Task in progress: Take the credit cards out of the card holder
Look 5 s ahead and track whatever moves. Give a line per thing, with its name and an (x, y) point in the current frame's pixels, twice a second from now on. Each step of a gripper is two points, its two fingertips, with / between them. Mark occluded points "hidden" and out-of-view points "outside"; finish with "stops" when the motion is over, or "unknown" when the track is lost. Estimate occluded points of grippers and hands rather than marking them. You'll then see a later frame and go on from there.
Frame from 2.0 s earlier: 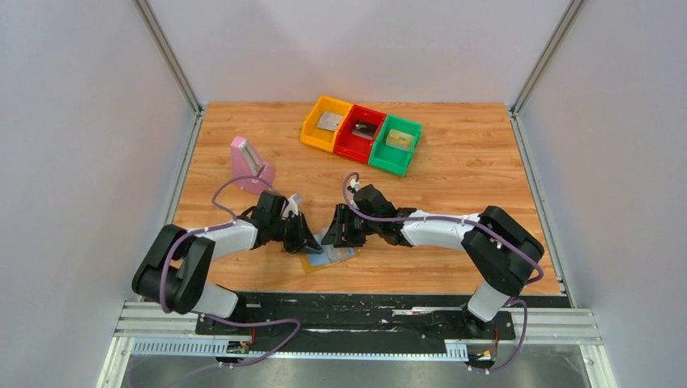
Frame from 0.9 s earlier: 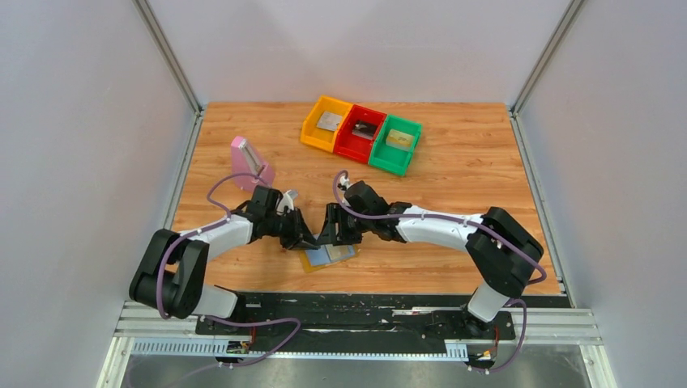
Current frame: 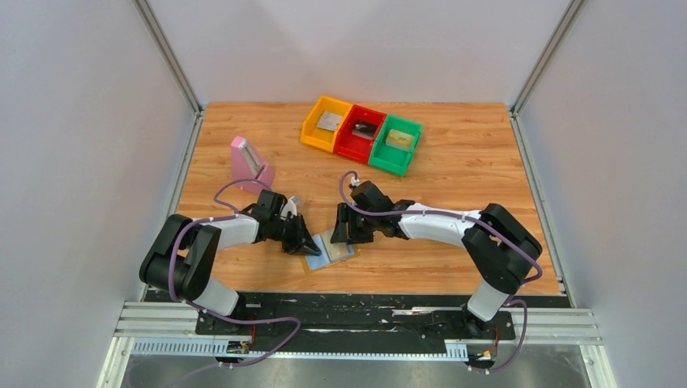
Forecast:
gold credit card: (336, 247) (336, 247) (334, 247) (331, 247) hidden (313, 253) stops
robot's left gripper: (319, 254)/(321, 253) (319, 254)/(321, 253) (318, 252)/(320, 251) (312, 244)/(314, 243) (306, 242)/(308, 241) (303, 234)/(306, 232) (303, 247)/(305, 246) stops
robot's right gripper: (332, 242)/(345, 242) (331, 243)/(341, 243) (329, 243)/(337, 244) (323, 250)/(331, 250) (314, 253)/(326, 252) (313, 253)/(324, 252) (319, 247)/(326, 246) stops

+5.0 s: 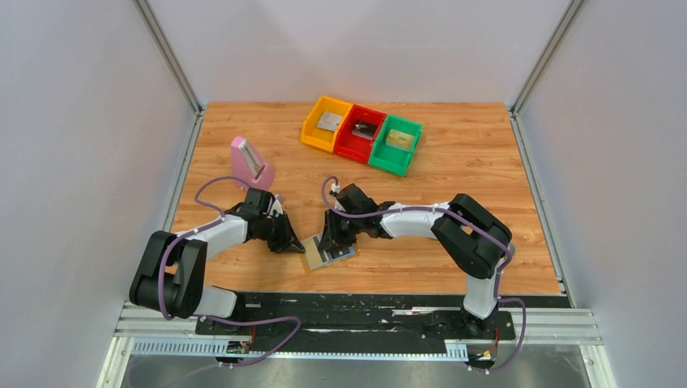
gold credit card: (313, 253) (316, 253) (321, 251) (333, 247) (333, 231) (332, 217) hidden hidden (335, 219) (336, 220) (341, 231)
robot's left gripper: (303, 251)/(305, 250) (303, 251)/(305, 250) (304, 251)/(305, 250) (304, 251)/(305, 250) (306, 226)/(314, 221) (311, 218)/(323, 206) (314, 223)/(323, 212) (320, 218)/(320, 218) (323, 214)/(323, 214) (324, 211)/(324, 211) (328, 220)/(328, 220)
robot's right gripper: (319, 250)/(322, 249) (323, 251)/(323, 251) (328, 249)/(328, 249) (339, 243)/(339, 243) (348, 229)/(348, 229) (340, 223)/(340, 223) (335, 229)/(335, 229) (332, 233)/(332, 233) (345, 214)/(352, 209) (350, 216)/(356, 213) (337, 225)/(346, 214)

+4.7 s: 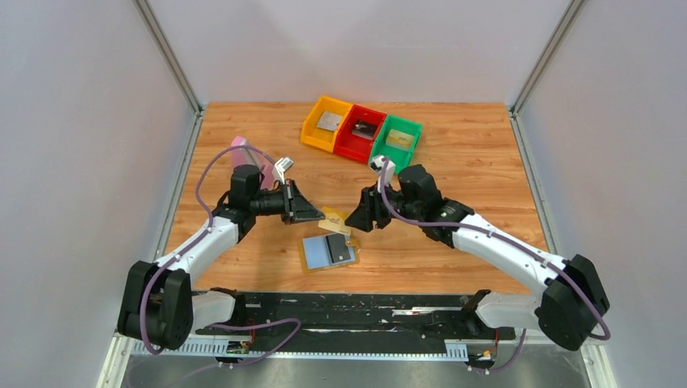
gold credit card: (336, 221) (344, 239) (344, 227) (344, 211) (343, 209) (346, 223) (349, 236) (349, 239) (359, 220) (377, 185) (395, 150)
robot's left gripper: (324, 216)/(324, 216) (333, 227)/(333, 227) (328, 220)/(333, 216) (334, 213)/(338, 208) (339, 204)/(339, 204) (340, 219)/(340, 219) (347, 236)/(347, 236) (346, 238)/(346, 238) (346, 238)/(346, 238) (331, 219)/(348, 223) (288, 197)/(317, 203)
robot's right gripper: (346, 222)/(354, 216) (335, 223)/(337, 219) (343, 213)/(343, 213) (351, 192)/(351, 192) (350, 197)/(352, 197) (371, 203)/(376, 200) (356, 219)/(358, 216) (354, 224)/(355, 223) (353, 225)/(353, 225) (375, 191)/(375, 191) (413, 137)/(413, 137)

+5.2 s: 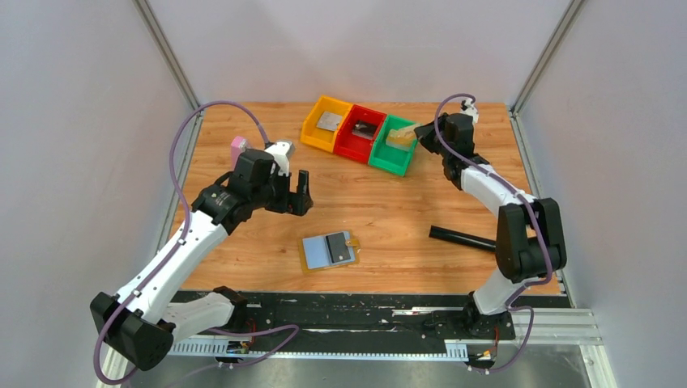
robot's left gripper: (283, 198)/(313, 203) (281, 199)/(311, 204) (281, 199)/(311, 204) (281, 199)/(311, 204) (281, 199)/(311, 205) (281, 199)/(311, 205) (281, 199)/(311, 205) (280, 199)/(311, 204) (280, 202)/(309, 206) (308, 233)/(326, 233) (311, 245)/(325, 241)
robot's right gripper: (417, 129)/(417, 129) (412, 119)/(412, 119) (408, 124)/(408, 124) (407, 123)/(408, 125) (405, 114)/(408, 116) (404, 121)/(407, 123) (406, 127)/(408, 128) (407, 126)/(410, 127) (408, 114)/(412, 116) (368, 190)/(372, 191) (336, 228)/(340, 229)

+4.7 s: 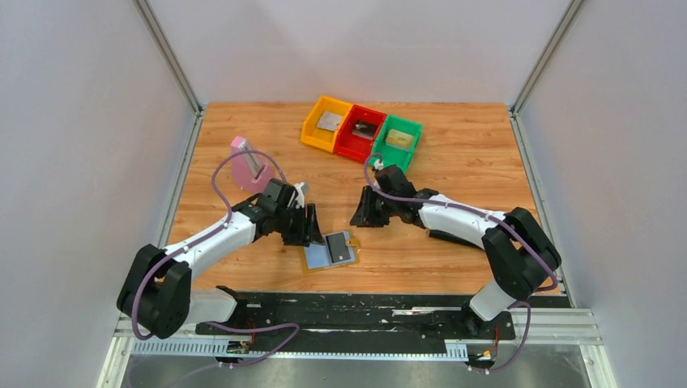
robot's left gripper: (310, 244)/(325, 242) (312, 242)/(325, 238) (314, 243)/(326, 239) (316, 244)/(328, 240) (321, 246)/(331, 242) (328, 244)/(331, 243) (330, 244)/(330, 244) (319, 241)/(319, 241) stops
robot's right gripper: (352, 222)/(356, 223) (332, 234)/(336, 234) (334, 236)/(339, 237) (338, 241)/(342, 241) (340, 244)/(345, 244) (340, 244)/(344, 245) (340, 244)/(344, 244) (342, 243)/(346, 244) (340, 246)/(345, 246) (331, 246)/(335, 246) (329, 245)/(333, 245)

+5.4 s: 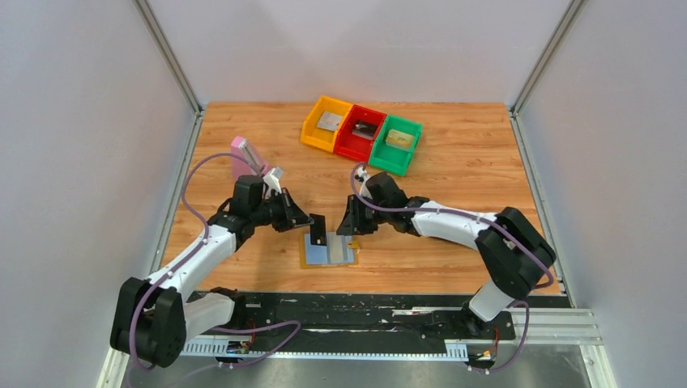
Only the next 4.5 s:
black credit card: (318, 229) (332, 237) (340, 243) (340, 245) (342, 234) (346, 201) (351, 169) (358, 142) (364, 119) (362, 124)
robot's left gripper: (313, 221)/(313, 221) (328, 227)/(328, 227) (338, 233)/(338, 233) (338, 234)/(338, 234) (337, 234)/(339, 234) (321, 214)/(339, 217) (288, 207)/(314, 213) stops
robot's right gripper: (337, 232)/(342, 232) (356, 205)/(359, 203) (348, 222)/(350, 221) (343, 228)/(344, 227) (343, 231)/(343, 231) (352, 214)/(352, 214) (361, 149)/(361, 149) (368, 116)/(368, 116) stops

